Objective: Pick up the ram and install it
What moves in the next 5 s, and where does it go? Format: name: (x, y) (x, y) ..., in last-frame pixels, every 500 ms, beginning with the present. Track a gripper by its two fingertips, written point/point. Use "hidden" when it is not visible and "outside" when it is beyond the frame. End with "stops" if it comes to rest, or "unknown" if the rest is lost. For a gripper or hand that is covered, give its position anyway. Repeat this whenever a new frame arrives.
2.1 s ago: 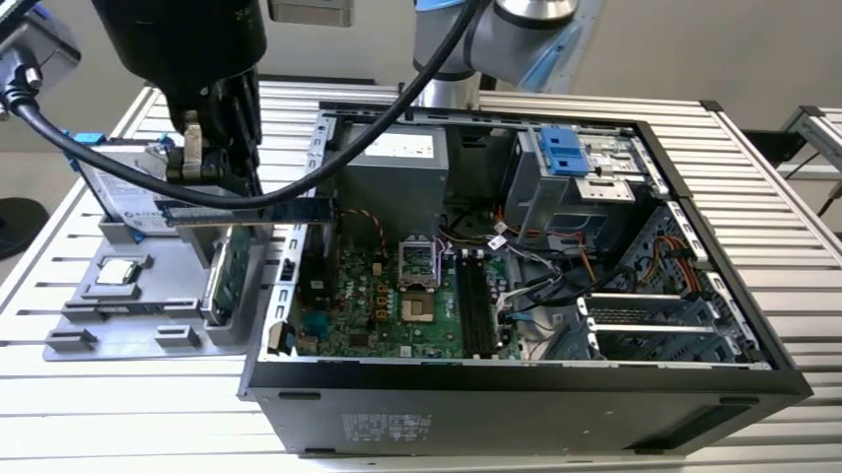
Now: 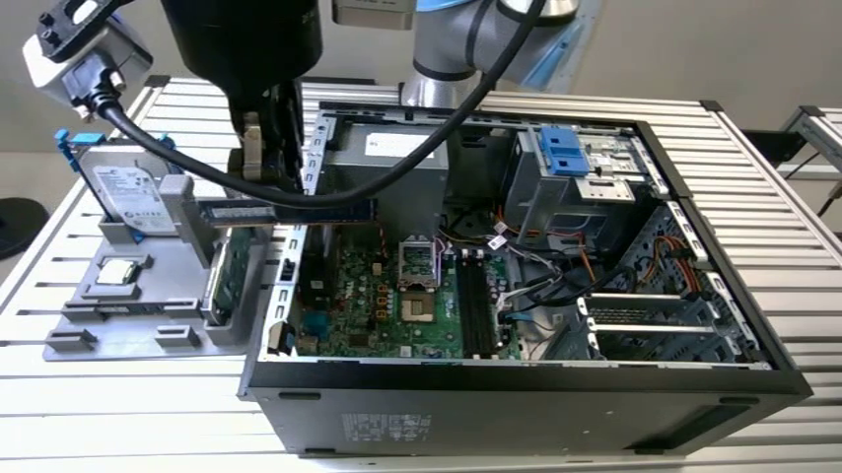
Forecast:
blue RAM stick: (287, 212) (295, 212) (303, 212) (311, 212) (319, 213) (327, 213) (334, 213) (341, 213) (348, 213) (355, 213) (362, 213)
gripper: (291, 214)/(291, 214) (299, 214)/(299, 214) (307, 214)/(307, 214) (314, 214)/(314, 214) (322, 214)/(322, 214) (329, 214)/(329, 214) (337, 214)/(337, 214) (344, 214)/(344, 214) (351, 214)/(351, 214) (358, 214)/(358, 214) (366, 214)/(366, 214)

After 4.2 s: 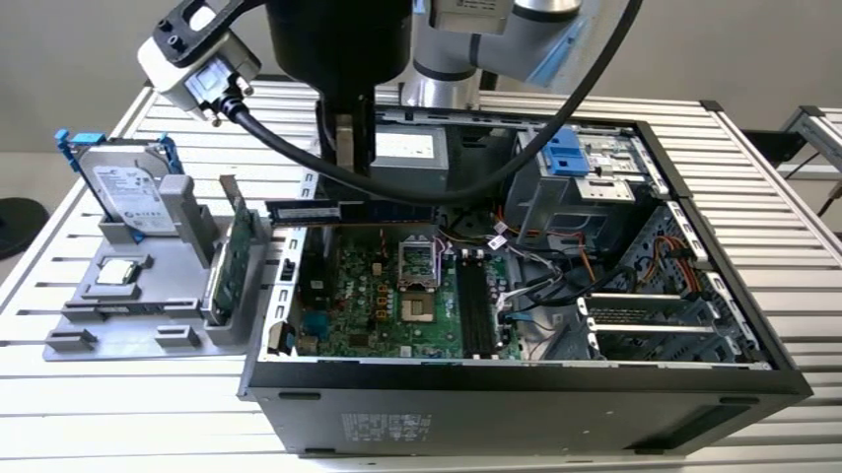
blue RAM stick: (351, 213) (358, 213) (365, 213) (372, 213) (380, 213) (390, 213) (399, 213) (409, 213) (419, 213) (427, 213) (432, 213)
gripper: (354, 214)/(354, 214) (361, 214)/(361, 214) (369, 214)/(369, 214) (376, 214)/(376, 214) (384, 214)/(384, 214) (392, 214)/(392, 214) (401, 214)/(401, 214) (410, 214)/(410, 214) (420, 214)/(420, 214) (430, 214)/(430, 214) (433, 215)/(433, 215)

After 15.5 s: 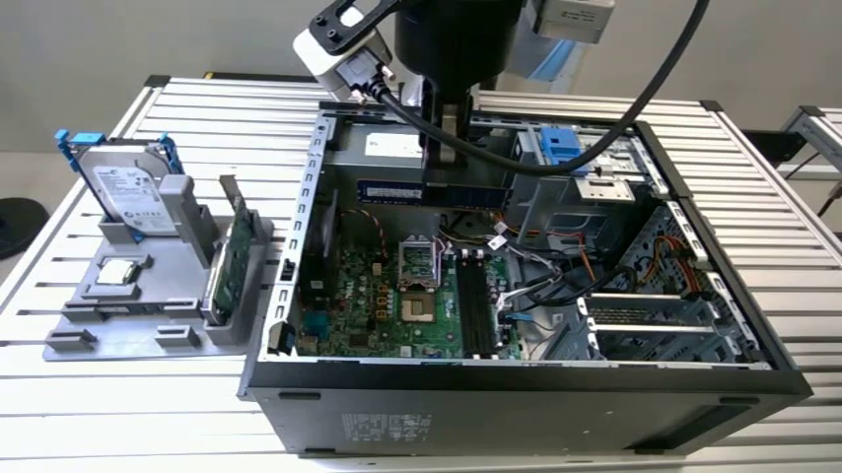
blue RAM stick: (433, 196) (433, 195) (433, 194) (433, 194) (434, 194) (435, 194) (442, 192) (451, 188) (459, 184) (465, 179) (470, 174)
gripper: (434, 196)/(434, 196) (434, 196)/(434, 196) (433, 196)/(433, 196) (433, 196)/(433, 196) (433, 196)/(433, 196) (436, 195)/(436, 195) (442, 193)/(442, 193) (451, 189)/(451, 189) (458, 184)/(458, 184) (465, 179)/(465, 179) (470, 175)/(470, 175)

